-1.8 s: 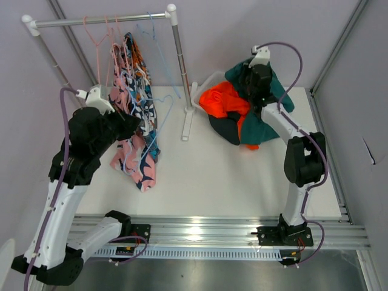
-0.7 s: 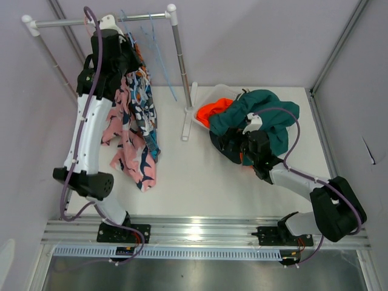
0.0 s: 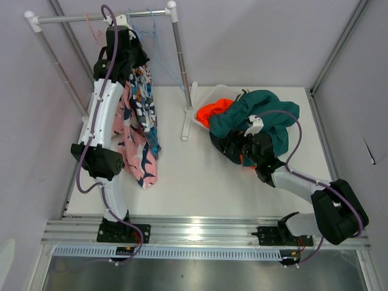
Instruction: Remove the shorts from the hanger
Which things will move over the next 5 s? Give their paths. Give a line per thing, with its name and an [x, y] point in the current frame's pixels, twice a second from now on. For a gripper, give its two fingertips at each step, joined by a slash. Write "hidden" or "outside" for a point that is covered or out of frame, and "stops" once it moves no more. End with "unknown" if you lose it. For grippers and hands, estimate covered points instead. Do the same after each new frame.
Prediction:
teal shorts: [258, 121] [258, 121] [257, 122] [257, 122] [257, 122] [257, 122] [253, 126] [235, 142] [213, 171] [206, 179] [206, 179]
blue and orange patterned shorts: [142, 96] [142, 97] [142, 97] [142, 97] [142, 97] [142, 97] [138, 97] [131, 100] [134, 105] stops
pink shark-print shorts: [130, 122] [129, 122] [127, 122] [128, 122] [129, 122] [130, 122] [127, 124] [118, 128] [114, 127] stops
blue wire hanger: [153, 52] [149, 55] [140, 58] stops
pink wire hanger: [124, 58] [123, 61] [123, 61] [123, 61] [123, 61] [123, 60] [118, 58] [108, 58] [110, 67] [109, 71] [109, 73]
pink wire hanger: [115, 58] [114, 61] [114, 61] [114, 61] [114, 61] [114, 61] [112, 61] [109, 61] stops
white plastic basket: [228, 115] [228, 115] [228, 115] [228, 115] [228, 115] [228, 115] [226, 117] [221, 125] [221, 134] stops
orange shorts: [224, 124] [224, 124] [224, 124] [224, 124] [224, 124] [224, 124] [221, 124] [213, 127] [208, 128] stops
black shorts: [228, 144] [228, 144] [227, 145] [227, 145] [227, 145] [227, 145] [226, 147] [222, 153] hidden hidden hidden
robot's left gripper: [146, 56]/[146, 56] [136, 69]/[155, 63] [113, 60]/[134, 53] [119, 60]/[134, 55] [117, 56]/[131, 51] [128, 59]/[130, 58] [124, 54]/[124, 54] [112, 56]/[112, 56] [117, 67]/[117, 67] [115, 72]/[115, 72] [115, 72]/[115, 72]
robot's right gripper: [218, 140]/[234, 139] [217, 140]/[233, 139] [216, 141]/[232, 140] [217, 142]/[232, 140] [217, 141]/[232, 140] [218, 140]/[232, 139] [214, 141]/[228, 139] [157, 148]/[173, 135] [130, 154]/[149, 136] [123, 151]/[143, 136] [124, 147]/[127, 145]

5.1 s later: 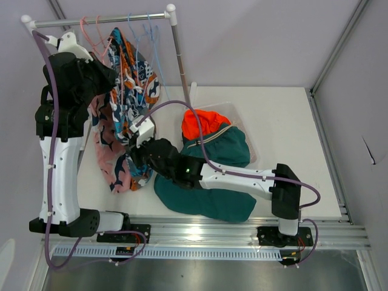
teal shorts: [206, 179] [210, 173] [210, 173] [206, 179] [206, 179] [206, 179] [206, 179] [216, 170] [240, 157] [262, 150] [263, 150]
blue and orange patterned shorts: [133, 105] [129, 118] [134, 130] [141, 126] [176, 107] [189, 120] [195, 127] [208, 119] [242, 107] [279, 101] [279, 101]
pink shark-print shorts: [113, 126] [118, 118] [118, 116] [119, 115] stops
blue wire hanger: [140, 58] [140, 58] [141, 58] [144, 57] [148, 52] [149, 56] [145, 58] stops
pink wire hanger: [109, 73] [103, 76] [103, 79] [112, 133] [106, 145] [109, 145] stops
white plastic basket: [221, 137] [221, 137] [221, 137] [221, 137] [221, 137] [221, 137] [220, 135] [223, 125] [256, 120] [290, 118] [291, 118]
robot's left gripper: [115, 72]/[115, 72] [108, 79]/[108, 79] [106, 75]/[106, 75] [118, 131]/[118, 131] [110, 139]/[110, 139] [113, 140]/[113, 140] [117, 140]/[117, 140] [116, 141]/[116, 141] [114, 141]/[114, 141] stops
robot's right gripper: [125, 147]/[126, 146] [135, 181]/[135, 181] [146, 192]/[146, 192] [141, 92]/[141, 92] [180, 31]/[180, 31] [236, 52]/[236, 52] [209, 140]/[209, 140] [229, 134]/[229, 134] [254, 121]/[254, 121] [272, 104]/[287, 116] [248, 83]/[271, 89]

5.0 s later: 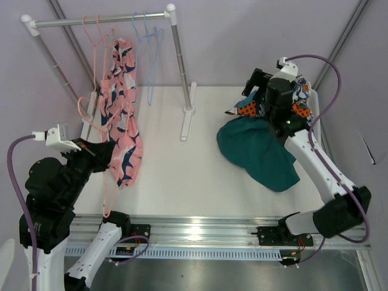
teal shorts: [263, 150] [264, 150] [264, 150] [265, 150] [260, 137] [267, 128] [278, 123] [277, 126] [277, 125] [280, 122] [280, 123]
blue and orange patterned shorts: [279, 101] [279, 102] [279, 102] [279, 102] [283, 102] hidden hidden [297, 104] stops
pink wire hanger: [111, 144] [113, 150] [114, 153] [115, 152] [115, 149] [116, 144] [116, 135] [109, 93] [106, 60] [112, 57] [122, 59]
robot's left gripper: [114, 141]/[114, 141] [116, 146]/[116, 146] [119, 149]/[119, 149] [119, 148]/[119, 148] [120, 145]/[120, 145] [122, 141]/[122, 141] [122, 135]/[122, 135] [112, 88]/[112, 88] [105, 55]/[105, 55] [120, 66]/[120, 66] [130, 46]/[130, 46]
robot's right gripper: [250, 82]/[272, 89] [241, 138]/[263, 141] [231, 164]/[251, 163] [231, 157]/[239, 157] [237, 141]/[237, 141] [303, 64]/[303, 64] [293, 106]/[293, 106] [285, 107]/[302, 117] [249, 136]/[269, 142] [242, 144]/[262, 149] [237, 146]/[256, 150]

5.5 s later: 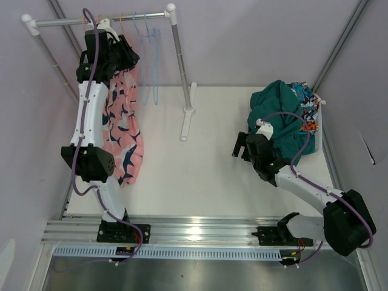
pink shark-print shorts: [121, 115] [121, 115] [121, 115] [122, 114] [121, 111] [120, 108] [125, 118] [125, 116] [124, 111] [131, 125] [139, 129]
pink wire hanger: [107, 61] [107, 61] [107, 61] [105, 60] [99, 56] [92, 62] [89, 81] [92, 77] [91, 74] [96, 80] [104, 91]
robot's left gripper: [131, 60]/[138, 57] [101, 49]/[115, 44] [97, 55]/[109, 50] [110, 67]/[113, 65] [108, 61]/[108, 61] [107, 71]/[107, 71] [103, 89]/[103, 89] [107, 86]/[107, 86] [108, 84]/[108, 84] [106, 82]/[106, 82] [116, 92]/[116, 92]
robot's right gripper: [236, 147]/[256, 151] [235, 147]/[255, 151] [235, 148]/[254, 152] [235, 148]/[254, 151] [234, 149]/[254, 152] [224, 154]/[245, 152] [172, 164]/[196, 150] [131, 192]/[153, 173] [112, 164]/[136, 149] [141, 183]/[141, 183] [152, 182]/[152, 182]

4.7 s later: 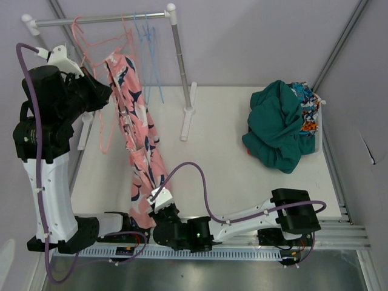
teal shorts: [278, 127] [278, 127] [278, 127] [278, 128] [277, 129] [275, 130] [268, 133] [262, 137] [260, 137] stops
pink shark-print shorts: [139, 142] [142, 128] [153, 128] [217, 111] [305, 72] [299, 100] [295, 110] [291, 115] [290, 116] stops
pink wire hanger: [131, 59] [132, 59] [134, 58] [136, 58] [135, 58] [135, 57] [137, 56] [137, 55] [138, 54] [132, 57] [133, 58]
pink wire hanger: [102, 86] [105, 108] [103, 136] [97, 131] [102, 127] [98, 112] [106, 80] [112, 56] [119, 53] [120, 58] [118, 59]
orange shorts: [264, 136] [264, 136] [264, 136] hidden [264, 136] [263, 137] [256, 138] hidden hidden hidden hidden
robot's left gripper: [109, 88]/[109, 88] [122, 121]/[122, 121] [116, 143]/[116, 143] [114, 134]/[114, 134] [115, 132]/[115, 132] [106, 117]/[106, 117] [113, 82]/[113, 82] [118, 59]/[118, 59] [125, 58]/[125, 58] [126, 65]/[126, 65] [115, 77]/[134, 69]
robot's right gripper: [154, 197]/[154, 197] [139, 125]/[139, 125] [162, 101]/[162, 101] [267, 19]/[267, 19] [315, 14]/[315, 14] [297, 113]/[297, 113] [268, 127]/[285, 138] [255, 137]/[274, 146] [252, 138]/[271, 146] [251, 139]/[270, 146] [249, 140]/[268, 146]

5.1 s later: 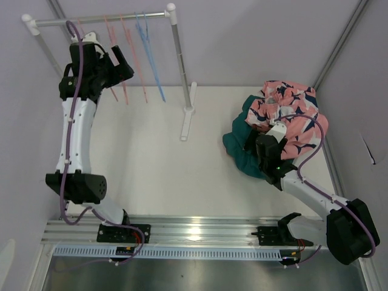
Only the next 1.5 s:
pink shark-print shorts: [288, 116] [284, 116] [282, 115] [280, 116]
robot's left gripper: [112, 80]/[133, 71] [106, 127]/[128, 123] [111, 150]/[132, 147] [108, 154]/[130, 151]
robot's right gripper: [248, 140]/[268, 146] [226, 128]/[248, 129] [189, 118]/[216, 109] [202, 143]/[227, 125]

